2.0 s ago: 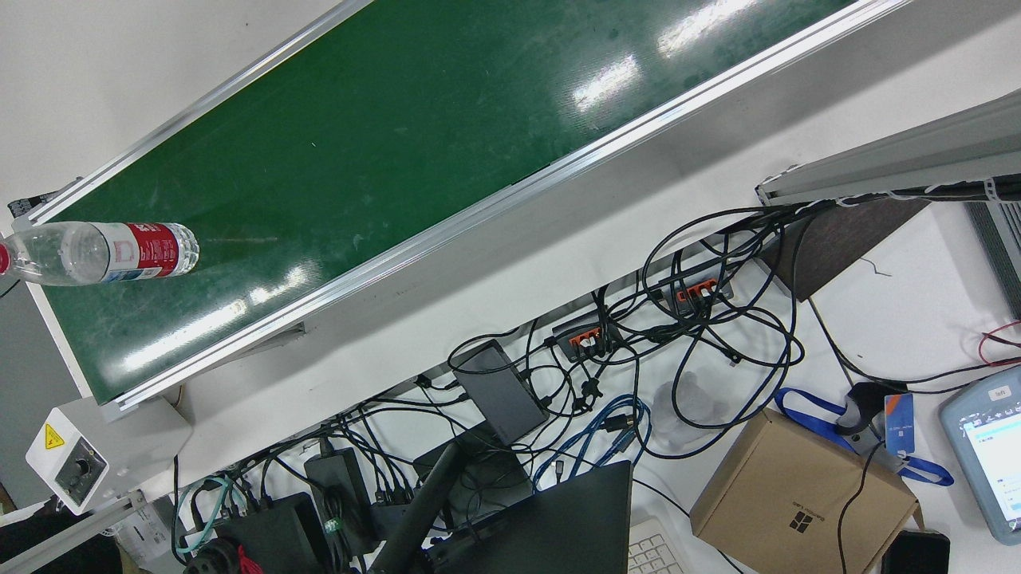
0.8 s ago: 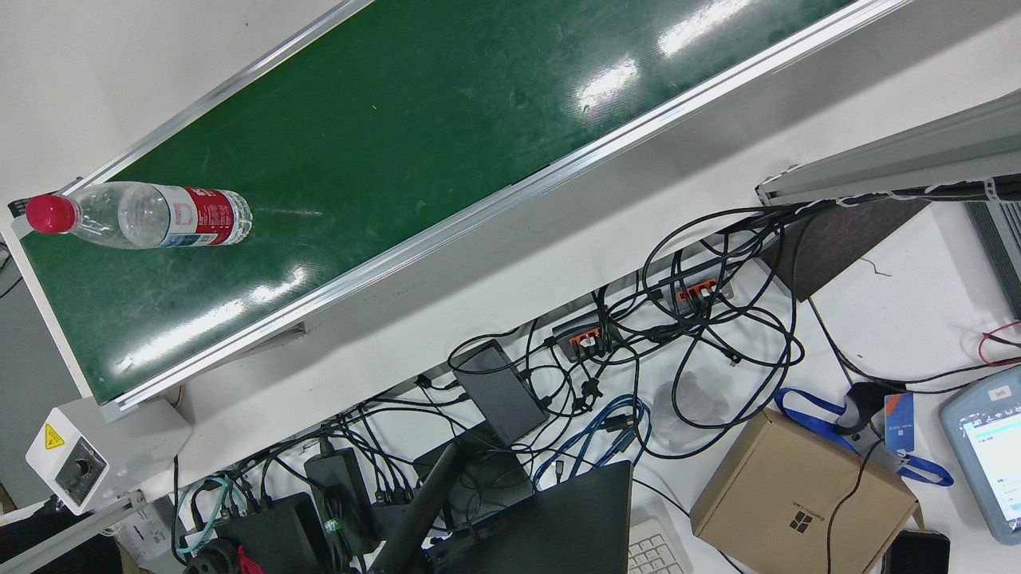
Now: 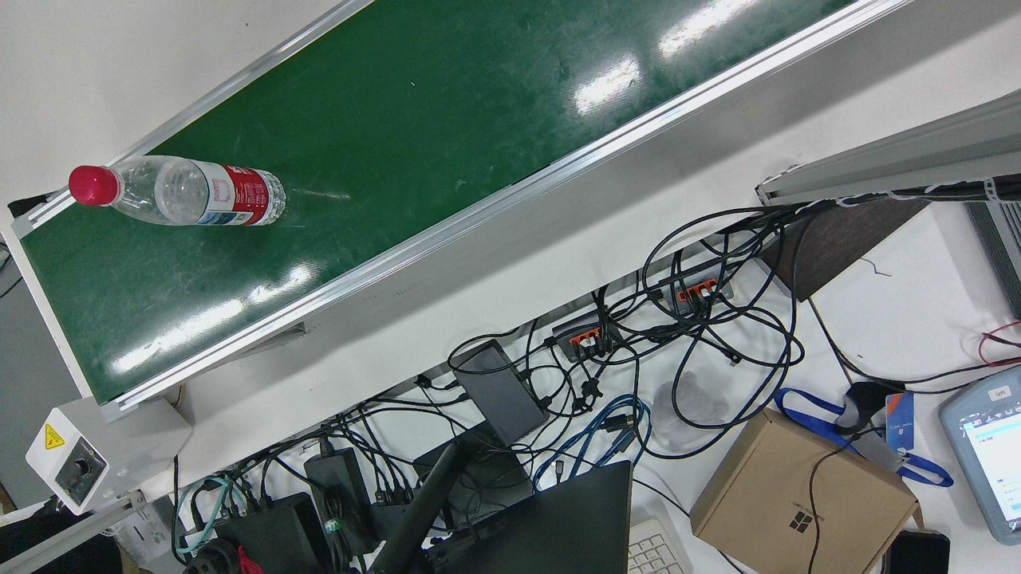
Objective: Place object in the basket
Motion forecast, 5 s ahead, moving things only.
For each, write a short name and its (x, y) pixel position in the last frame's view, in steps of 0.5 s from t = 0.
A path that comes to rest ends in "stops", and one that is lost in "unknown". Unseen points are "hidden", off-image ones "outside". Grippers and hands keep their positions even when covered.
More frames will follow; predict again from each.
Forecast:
clear water bottle with red cap: (182, 191) (208, 175) (234, 158) (261, 141) (291, 123) (320, 104) (351, 84) (383, 63) (416, 42) (448, 27) (479, 12)

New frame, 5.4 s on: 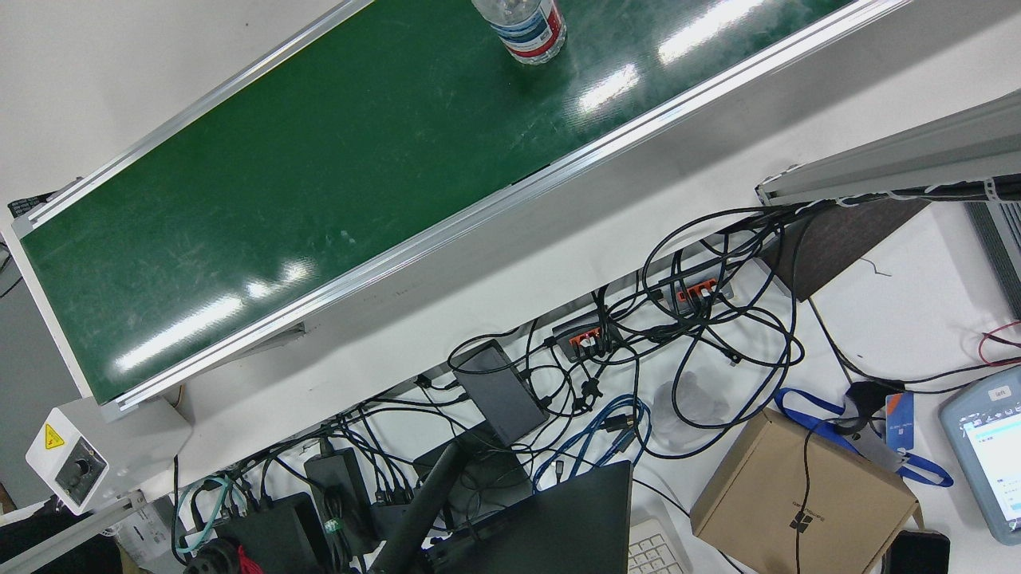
clear water bottle with red cap: (506, 0) (541, 0) (575, 0) (594, 0) hidden hidden hidden hidden hidden hidden hidden

